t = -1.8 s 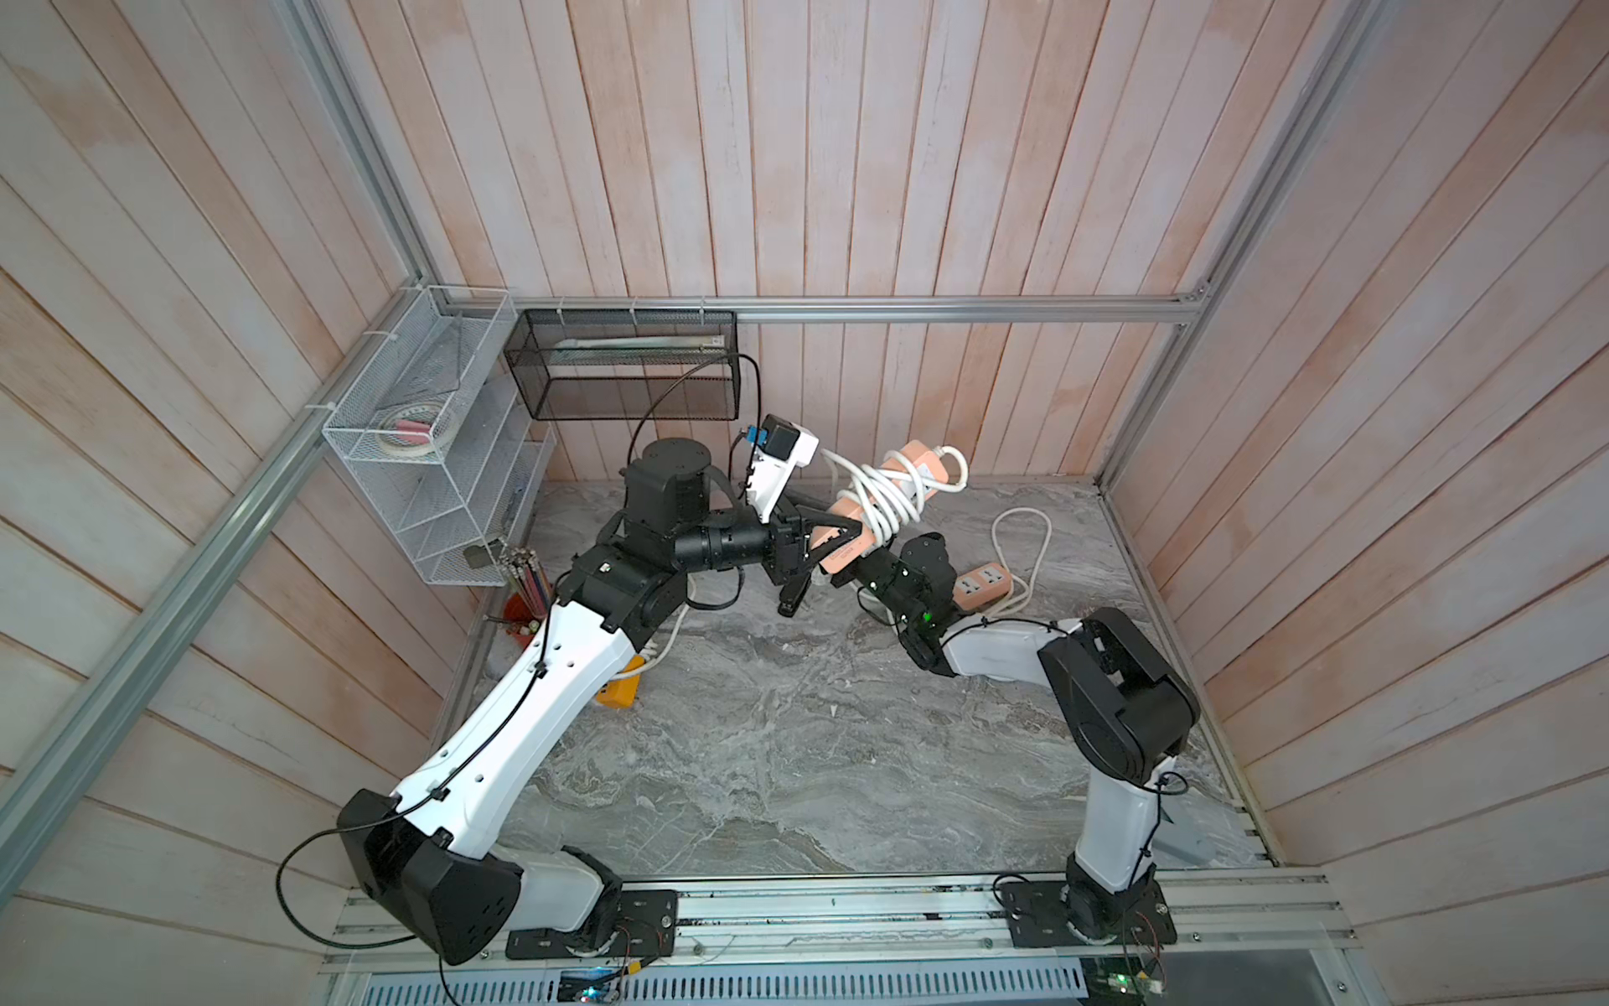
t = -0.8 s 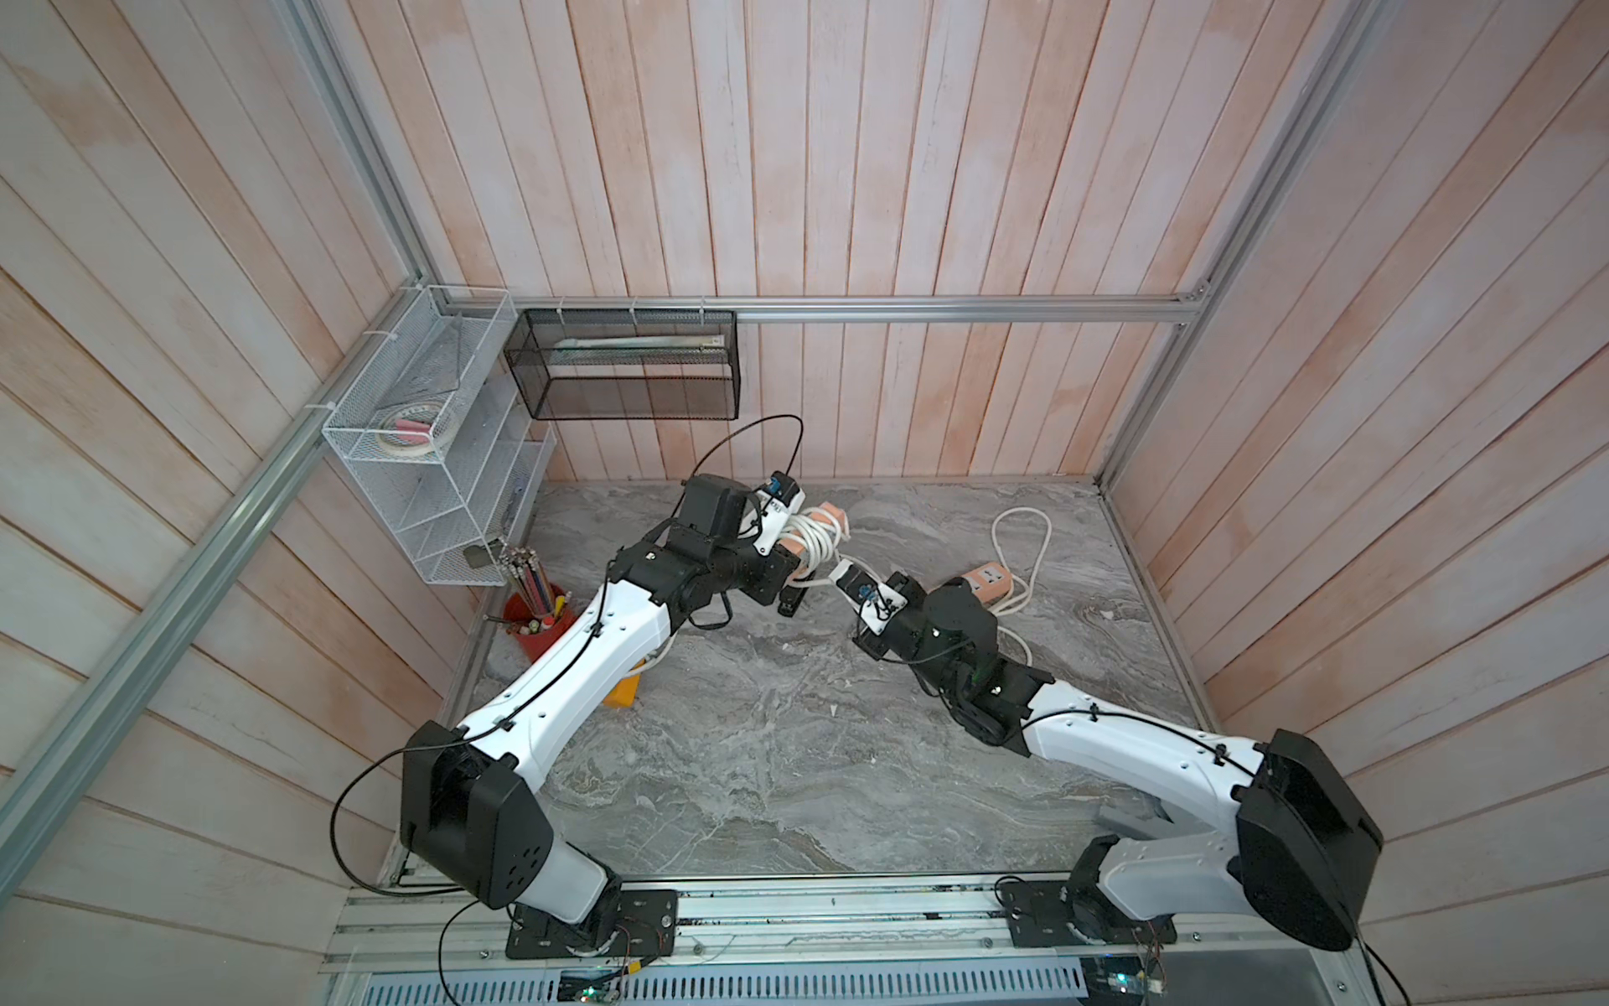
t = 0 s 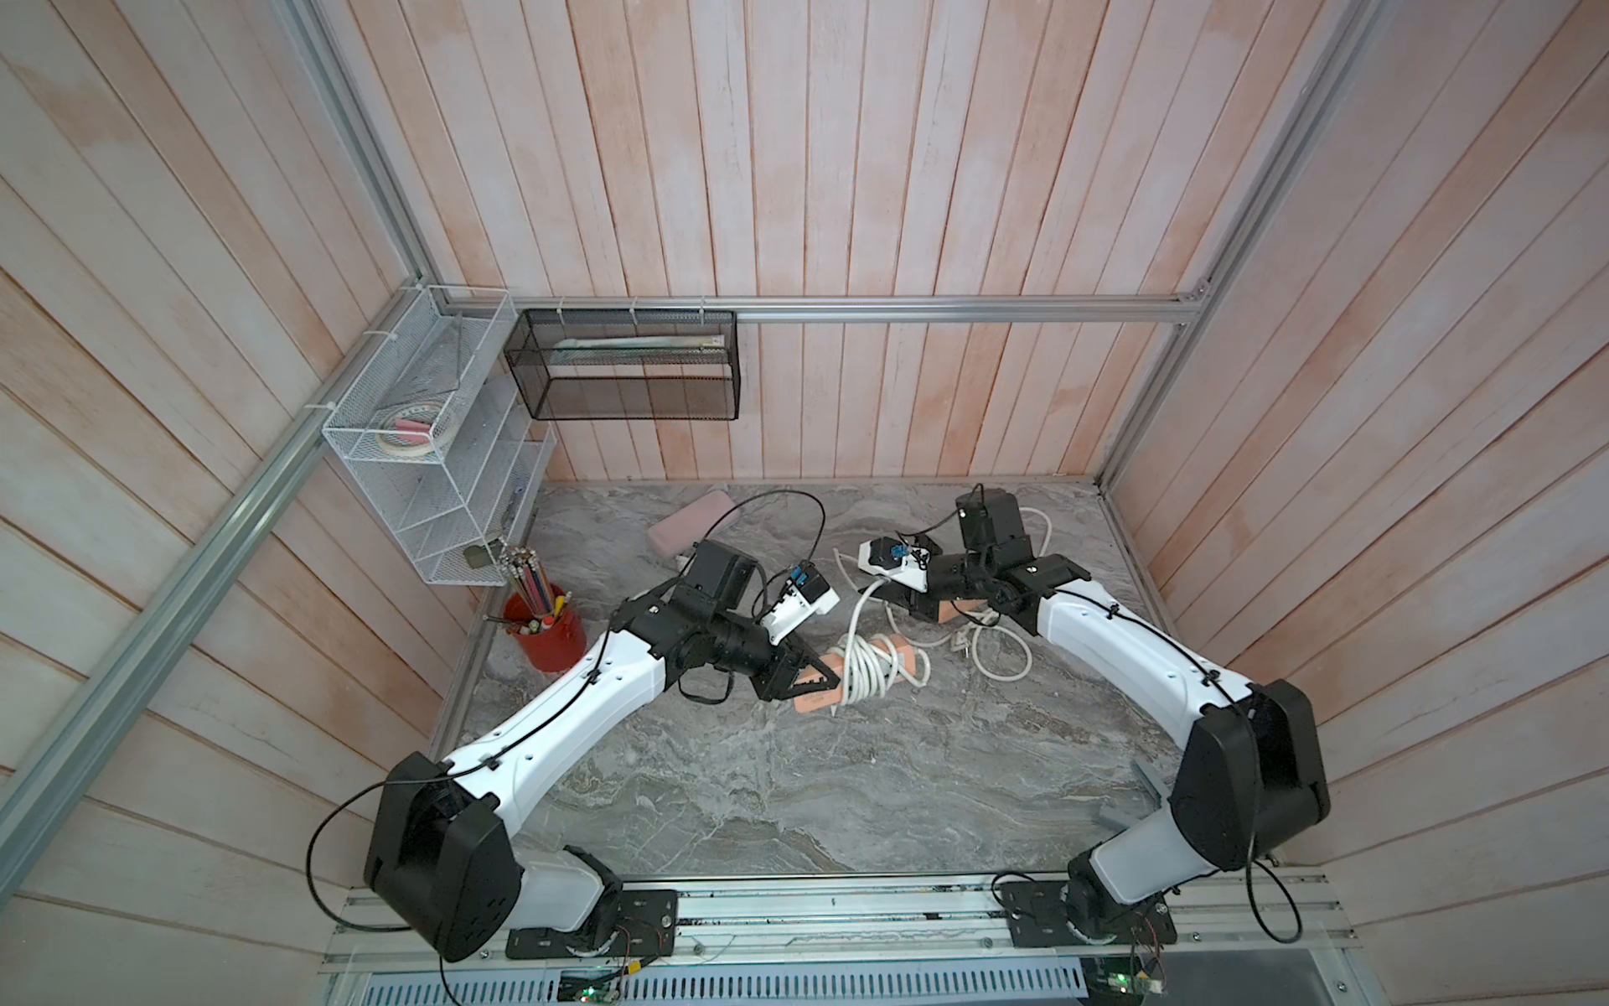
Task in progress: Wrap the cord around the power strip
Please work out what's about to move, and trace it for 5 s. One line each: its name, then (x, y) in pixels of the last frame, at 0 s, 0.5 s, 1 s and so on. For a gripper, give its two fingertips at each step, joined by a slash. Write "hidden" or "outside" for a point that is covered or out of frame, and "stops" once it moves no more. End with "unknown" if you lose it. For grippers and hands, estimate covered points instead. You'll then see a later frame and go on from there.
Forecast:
pink power strip with white cord: (855, 674) (842, 656) (809, 659) (774, 663) (753, 669) (734, 676) (724, 683) stops
robot's left gripper: (827, 670)/(835, 682) (812, 661)/(817, 671) (789, 663)/(797, 667) (752, 681)/(763, 676) (725, 693)/(736, 683) (723, 691)/(734, 682) (699, 701)/(722, 683) (675, 632)/(707, 618) (705, 587)/(738, 583) (775, 581)/(809, 588) (773, 572)/(807, 580)
robot's right gripper: (861, 590)/(863, 573) (850, 630)/(849, 618) (830, 646)/(832, 642) (778, 661)/(783, 663) (775, 656)/(792, 662) (747, 632)/(769, 640) (718, 642)/(743, 647) (720, 629)/(751, 633) (905, 551)/(939, 566) (988, 553)/(1022, 573) (980, 567)/(1009, 589)

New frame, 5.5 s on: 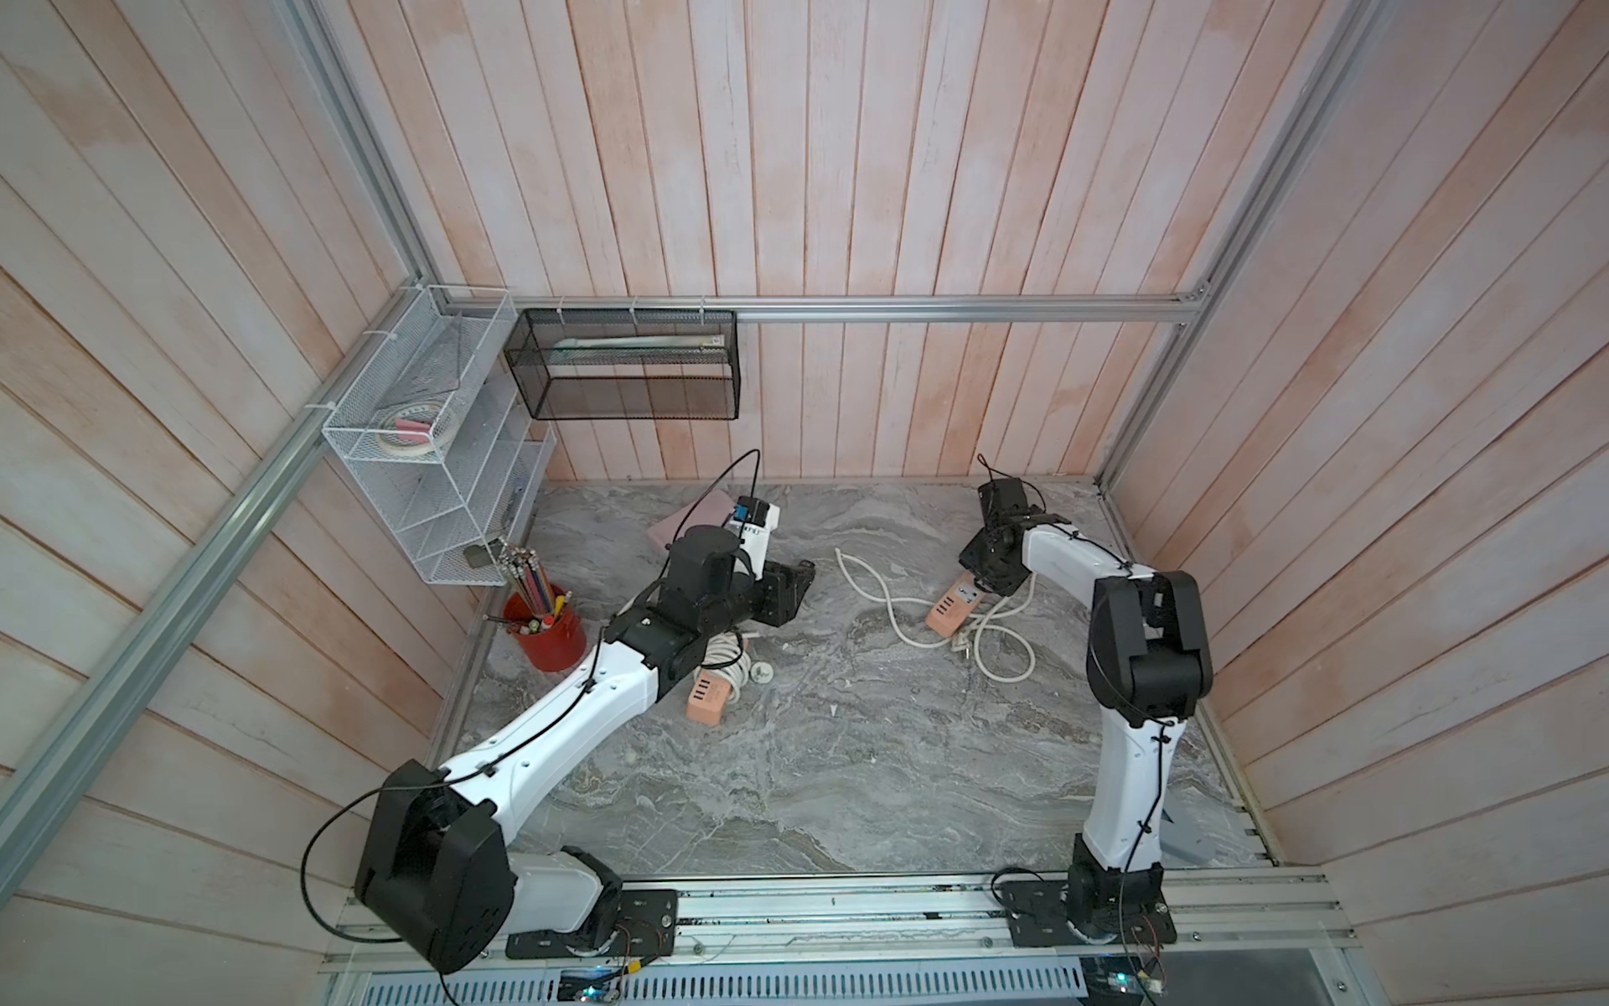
pink power strip with white cord: (958, 601) (905, 579) (884, 567) (869, 528) (855, 489) (856, 480) (843, 459) (798, 415) (811, 417) (827, 520) (882, 578)
robot's left gripper: (781, 568)/(813, 576) (855, 584)/(888, 590) (871, 593)/(890, 595) (879, 577)/(892, 578) (849, 518)/(862, 521) (848, 519)/(861, 523) (831, 492)/(844, 494) (803, 449)/(816, 450) (807, 447)/(821, 451) (812, 542)/(824, 556) (849, 593)/(854, 615)
robot's right gripper: (974, 564)/(995, 580) (908, 512)/(932, 527) (889, 508)/(912, 525) (895, 492)/(919, 510) (955, 570)/(1006, 567) (880, 592)/(920, 567) (881, 547)/(883, 545) (998, 455)/(1002, 454) (912, 556)/(915, 553) (876, 546)/(878, 542) (905, 497)/(907, 493)

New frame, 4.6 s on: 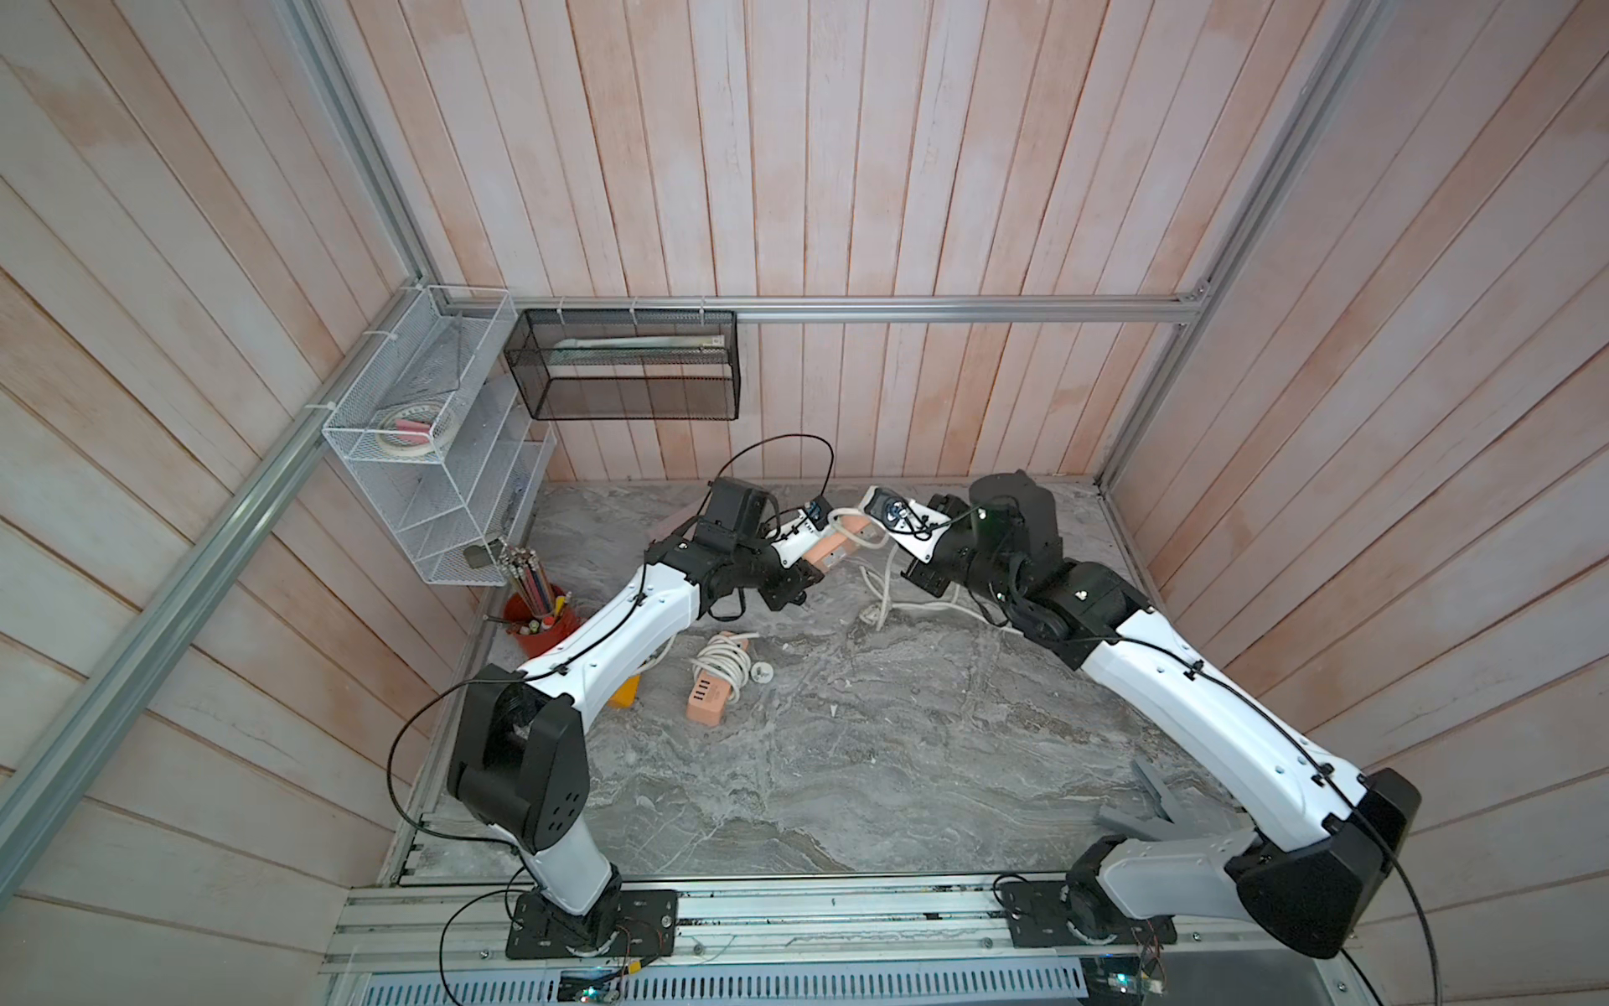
pink power strip with white cord: (830, 546) (895, 586) (888, 519) (877, 504) (871, 495) (793, 487) (786, 499) (801, 516) (885, 624) (907, 581) (796, 485)
robot's left gripper: (811, 561)/(821, 576) (862, 588)/(867, 611) (862, 531)/(872, 554) (853, 523)/(864, 543) (854, 518)/(865, 538) (751, 489)/(767, 499) (738, 500)/(754, 507) (733, 513)/(748, 521) (855, 648)/(859, 666) (880, 609)/(884, 631) (752, 487)/(767, 498)
robot's right gripper: (887, 524)/(889, 520) (895, 506)/(897, 503) (866, 563)/(884, 548) (883, 561)/(914, 546) (838, 590)/(864, 577) (869, 615)/(871, 613) (917, 579)/(919, 577) (923, 561)/(925, 559) (939, 444)/(942, 442) (933, 500)/(935, 498) (923, 578)/(926, 576)

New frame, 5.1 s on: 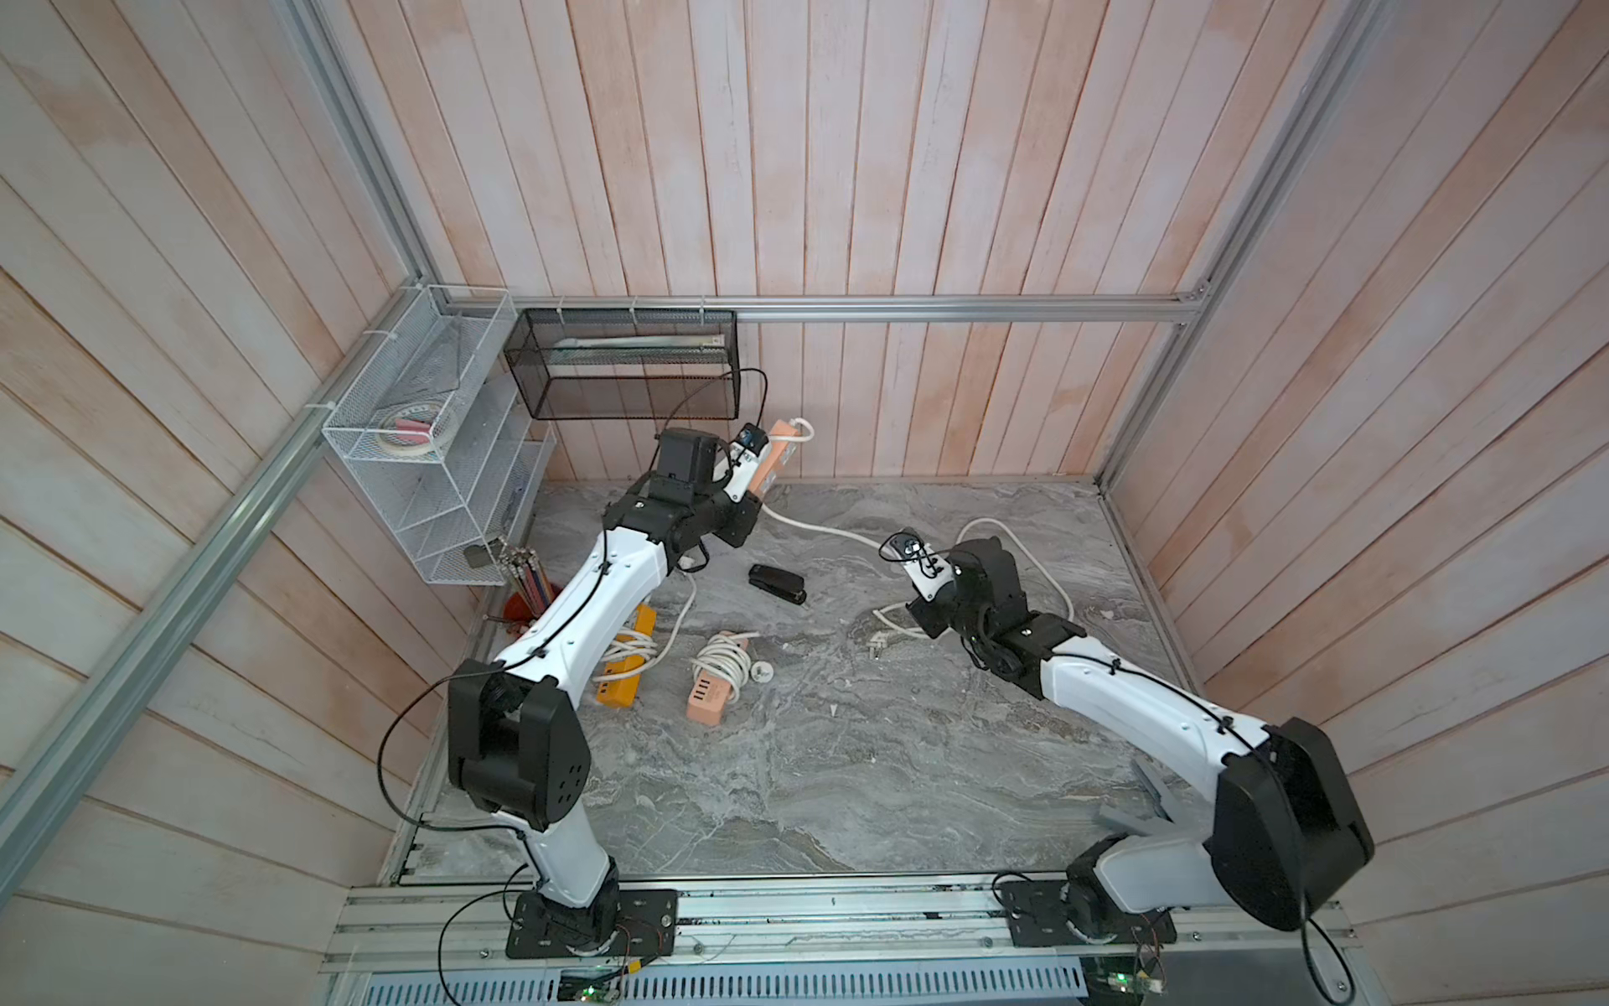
pink power strip with white cord: (767, 468) (837, 568) (900, 606) (905, 551) (898, 523) (757, 438) (817, 505) (878, 573) (898, 558) (893, 518) (877, 495)
robot's left gripper: (741, 495)/(757, 505) (810, 581)/(819, 596) (873, 626)/(876, 646) (885, 572)/(891, 593) (879, 550)/(888, 569) (751, 472)/(768, 480) (761, 517)/(775, 528) (853, 609)/(858, 626) (882, 594)/(886, 615) (870, 548)/(879, 566) (859, 527)/(870, 544)
robot's right gripper: (915, 574)/(917, 572) (895, 488)/(897, 485) (861, 492)/(862, 489) (856, 567)/(868, 558) (836, 538)/(856, 530) (855, 556)/(857, 555) (875, 541)/(877, 539) (869, 472)/(870, 470) (845, 546)/(855, 532) (847, 556)/(869, 537) (873, 558)/(902, 537)

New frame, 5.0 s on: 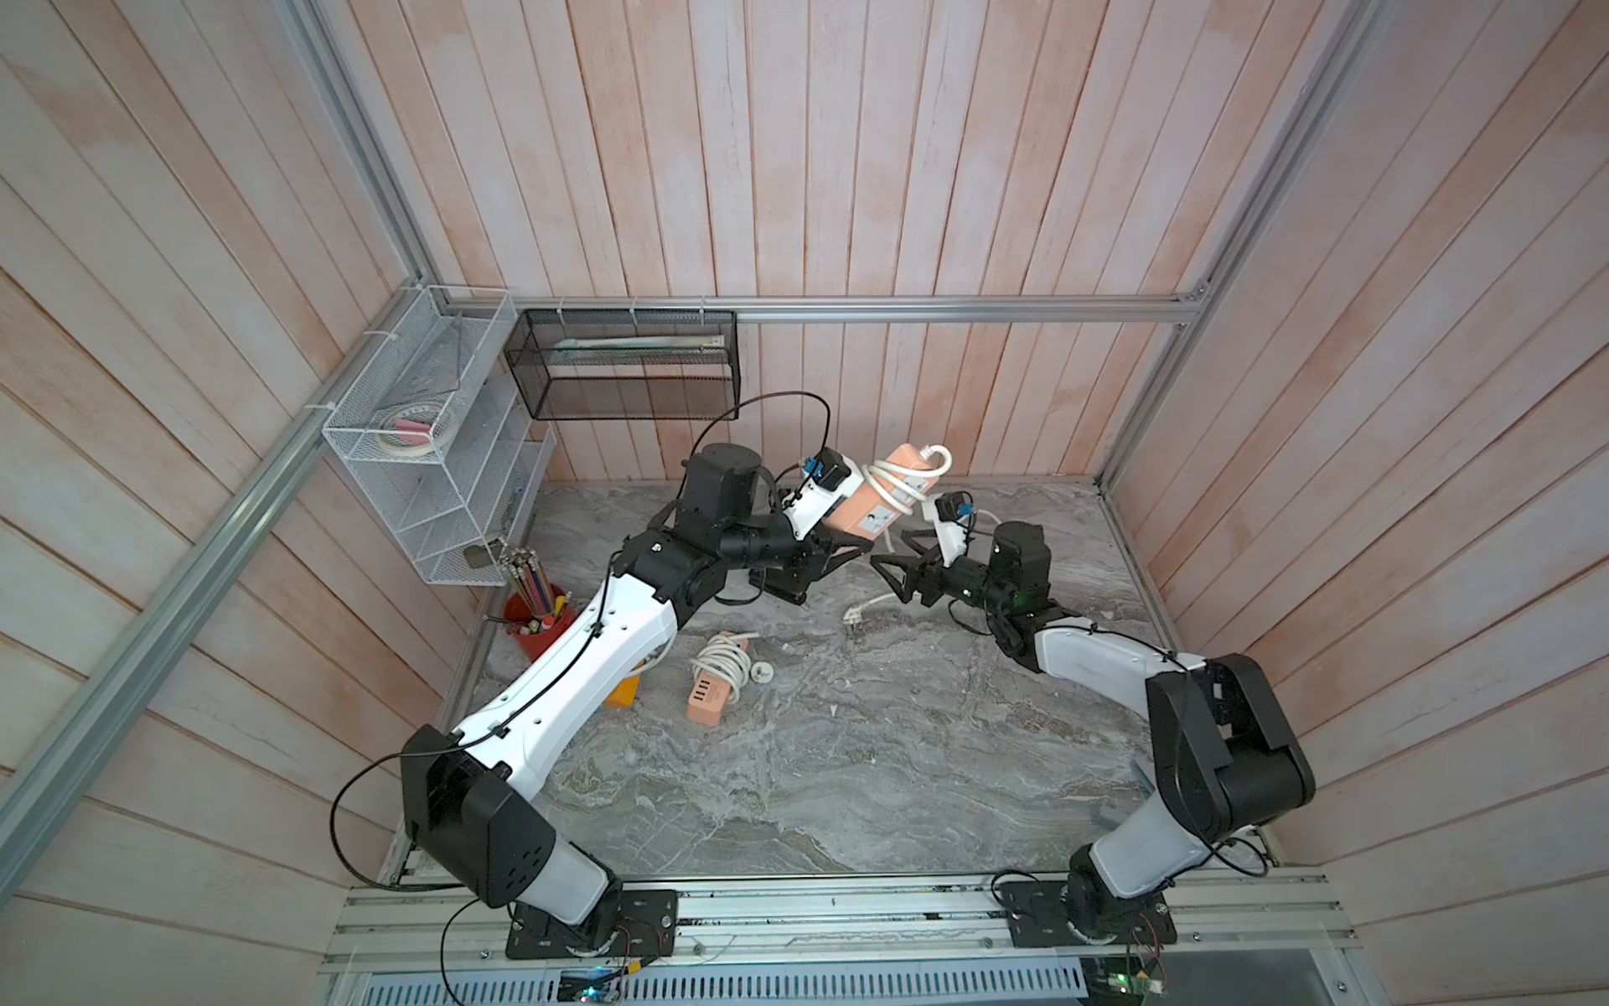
pink power strip with white cord: (877, 495) (877, 478) (865, 503) (852, 528) (895, 488) (937, 447) (958, 417) (925, 401) (913, 399) (896, 395) (827, 417)
robot's left gripper: (859, 527)/(870, 544) (859, 512)/(871, 528) (791, 424)/(808, 433) (815, 542)/(825, 557) (878, 597)/(882, 616) (944, 482)/(950, 507) (928, 445)/(938, 467) (900, 434)/(912, 452) (885, 430)/(898, 447) (882, 433)/(895, 449) (785, 440)/(800, 449)
robot's right gripper: (873, 558)/(902, 537) (881, 566)/(904, 555) (918, 531)/(921, 530) (926, 487)/(929, 484) (893, 480)/(897, 473) (913, 501)/(936, 491) (932, 522)/(963, 517) (906, 593)/(935, 582) (896, 557)/(928, 542) (863, 571)/(886, 556) (909, 573)/(912, 571)

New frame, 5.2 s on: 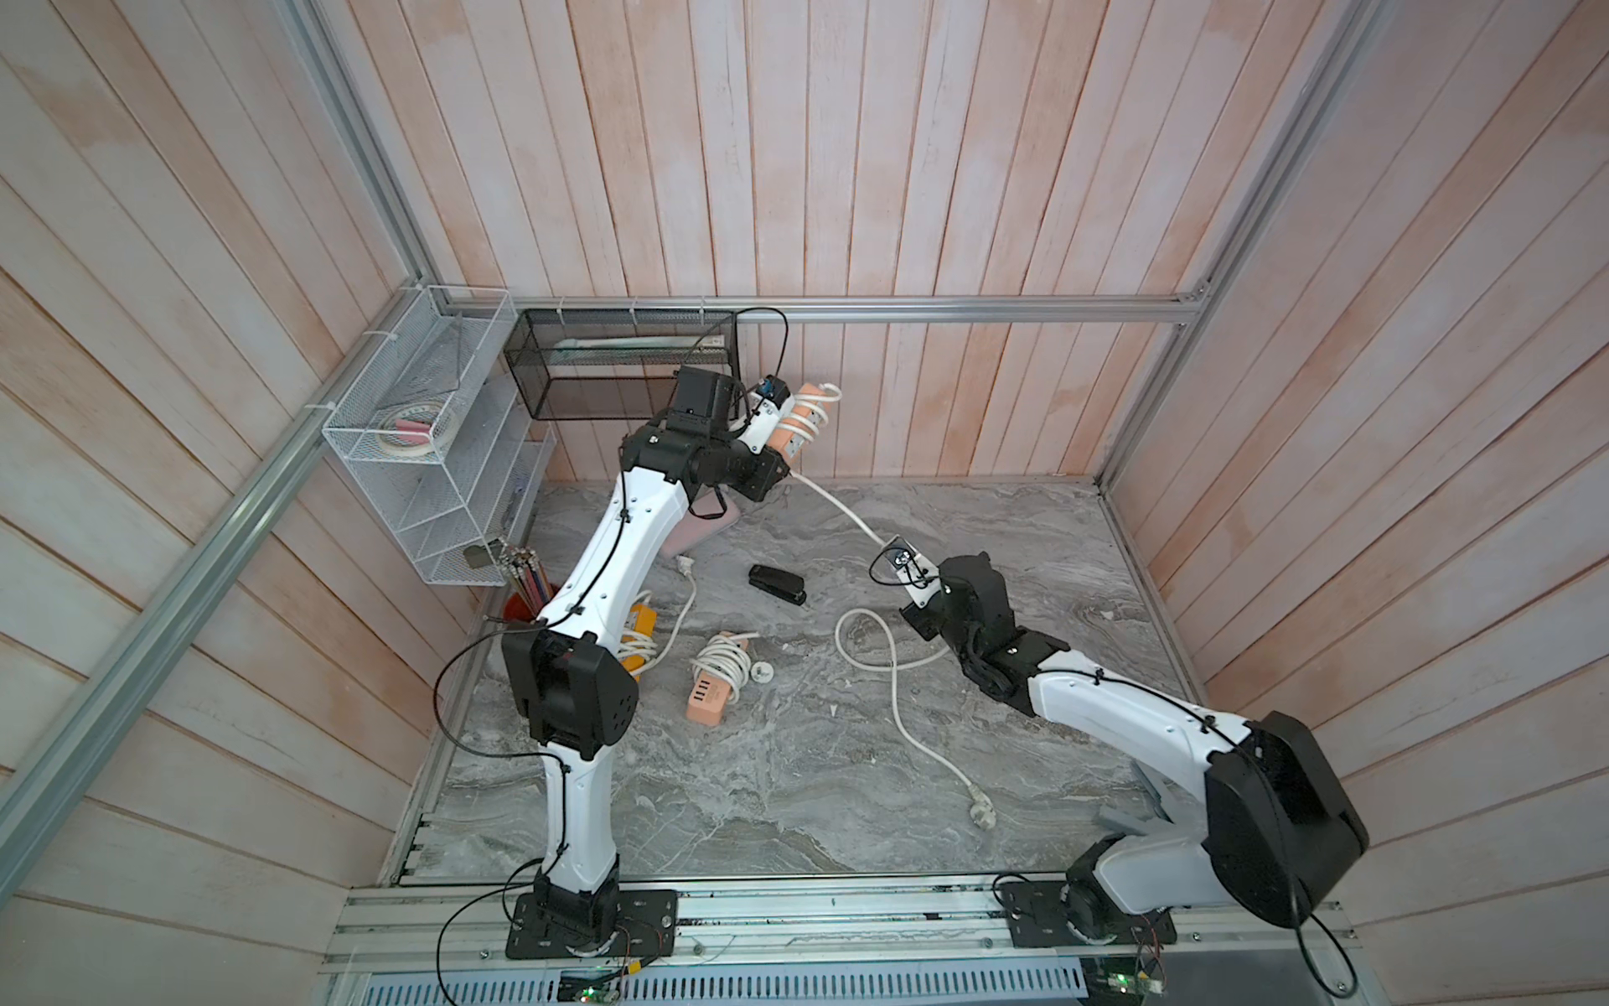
pink power strip with white cord: (795, 428) (860, 543) (884, 525) (895, 498) (866, 450) (870, 447) (873, 446) (877, 451) (883, 455) (873, 443) (774, 392)
robot's left gripper: (769, 460)/(784, 469) (823, 563)/(831, 578) (860, 573)/(864, 592) (880, 524)/(887, 544) (845, 475)/(857, 491) (850, 478)/(861, 494) (854, 481)/(865, 497) (854, 484)/(865, 499) (863, 491)/(874, 506) (859, 481)/(872, 495) (745, 426)/(762, 435)
robot's right gripper: (917, 570)/(919, 568) (906, 461)/(909, 458) (865, 482)/(867, 479) (873, 507)/(892, 498) (869, 522)/(889, 515) (832, 500)/(857, 487) (788, 488)/(812, 473) (811, 526)/(835, 512) (767, 503)/(791, 486) (783, 496)/(785, 495) (888, 524)/(891, 522)

